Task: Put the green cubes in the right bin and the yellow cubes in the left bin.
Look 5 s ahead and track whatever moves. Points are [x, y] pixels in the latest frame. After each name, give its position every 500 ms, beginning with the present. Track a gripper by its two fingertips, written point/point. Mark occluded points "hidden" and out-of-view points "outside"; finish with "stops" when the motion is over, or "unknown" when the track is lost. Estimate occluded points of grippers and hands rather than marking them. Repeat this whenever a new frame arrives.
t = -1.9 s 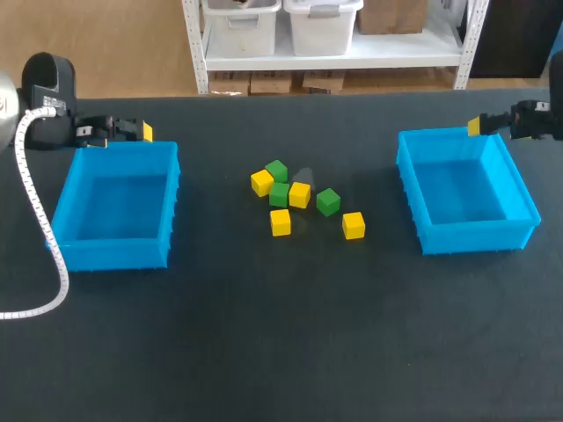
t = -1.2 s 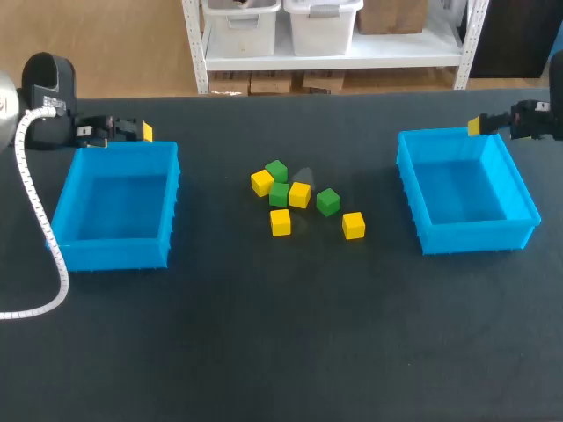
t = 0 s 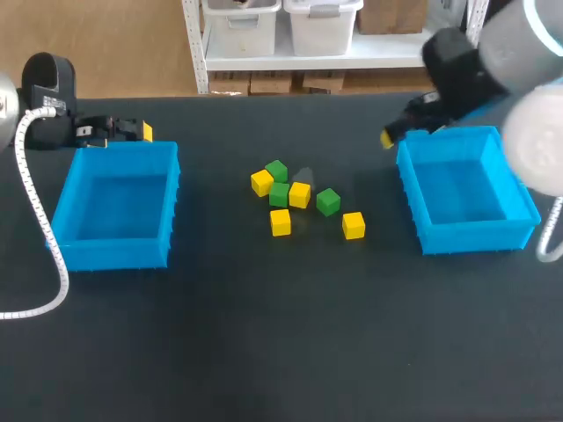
green cube: [328, 202] [328, 202] [328, 202] [337, 191] [348, 178] [378, 175] [421, 181] [446, 184] stops
robot's right gripper: [389, 143]/[429, 129] [346, 183]/[382, 161] [326, 198]/[362, 176] [317, 208]/[352, 186] [333, 196]/[346, 188] [374, 149]/[389, 143] [436, 150]/[453, 147] [417, 147]/[457, 135] [346, 146]/[380, 118] [314, 172]/[331, 135] [284, 192]/[296, 157]

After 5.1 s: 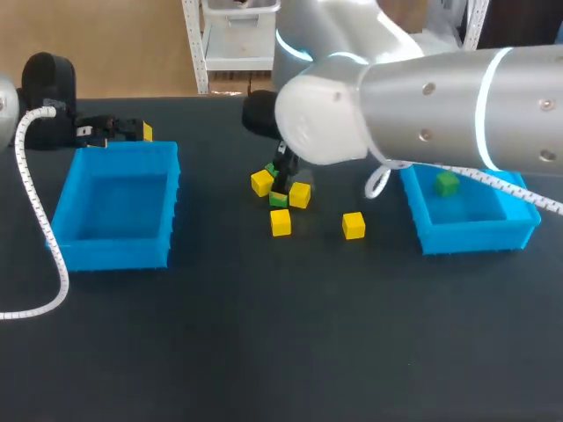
green cube: [279, 195] [279, 195] [280, 194] [303, 171] [332, 141] [365, 121] [413, 137] [461, 153] [465, 159] [470, 165] [470, 165]
robot's right gripper: [281, 196]/[293, 161] [276, 204]/[290, 171] [279, 203]/[290, 178] [281, 192]/[287, 181] [303, 147]/[312, 136] [365, 125]/[378, 115] [438, 137]/[454, 131] [453, 153]/[472, 146] [417, 121]/[453, 93] [355, 121]/[379, 87] [314, 137]/[336, 105]

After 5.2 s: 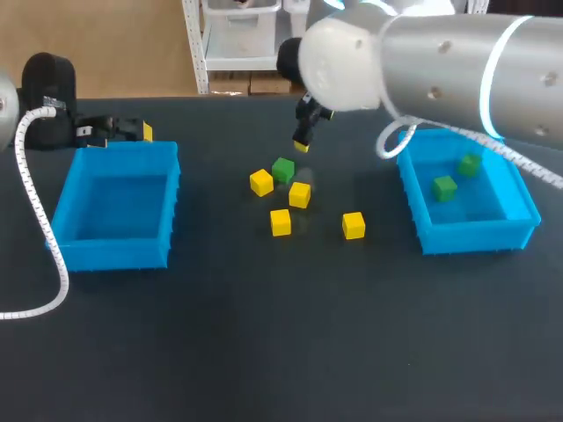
green cube: [444, 188] [444, 188] [444, 188] hidden hidden hidden [444, 188] [444, 188] [444, 188] [438, 190] [424, 194]
green cube: [283, 171] [283, 171] [283, 171] [283, 171] [286, 167] [302, 146] [339, 112] [398, 102] [452, 124] [471, 152] [471, 172]
robot's right gripper: [303, 149]/[325, 119] [290, 164]/[312, 136] [285, 178]/[307, 150] [280, 184]/[302, 155] [280, 178]/[299, 154] [292, 157]/[301, 147] [327, 114]/[339, 105] [390, 98]/[404, 92] [447, 126]/[463, 122] [459, 148]/[475, 145] [444, 150]/[480, 143]

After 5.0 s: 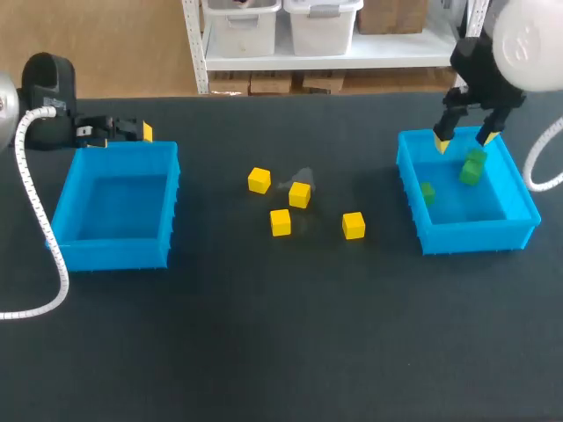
yellow cube: [259, 181] [259, 181] [259, 181] [259, 181] [259, 181] [259, 181] [259, 181] [259, 181] [258, 181] [248, 165] [200, 136]
robot's left gripper: [104, 142]/[147, 137] [104, 142]/[147, 137] [104, 142]/[147, 137] [126, 130]/[166, 141] [171, 135]/[214, 154] [200, 155]/[241, 175] [223, 158]/[265, 176] [235, 168]/[275, 188] [244, 174]/[269, 185] [241, 168]/[256, 174] [192, 127]/[209, 131]

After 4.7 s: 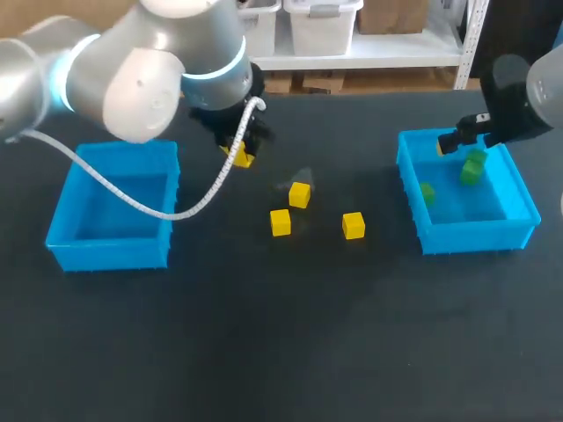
yellow cube: [242, 155] [172, 123] [141, 169] [117, 207] [114, 209] stops
robot's left gripper: [232, 152]/[247, 157] [158, 121]/[176, 124] [105, 146]/[124, 147] [95, 148]/[141, 154] [154, 111]/[202, 127] [207, 128]/[250, 153] [244, 166]/[283, 194] [251, 190]/[288, 218] [253, 203]/[286, 236] [259, 202]/[292, 235] [265, 207]/[295, 240]

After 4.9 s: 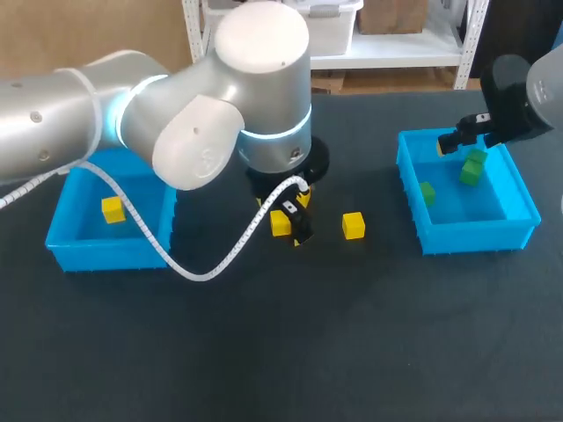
yellow cube: [281, 222] [280, 222] [268, 199] [194, 161] [146, 150] [138, 179] [135, 190] stops
robot's left gripper: [266, 207]/[296, 240] [266, 218]/[280, 233] [253, 196]/[264, 207] [178, 138]/[195, 144] [112, 160]/[130, 165] [105, 156]/[140, 167] [168, 122]/[212, 145] [221, 136]/[250, 172] [268, 159]/[278, 198] [280, 165]/[278, 205] [295, 175]/[289, 215]

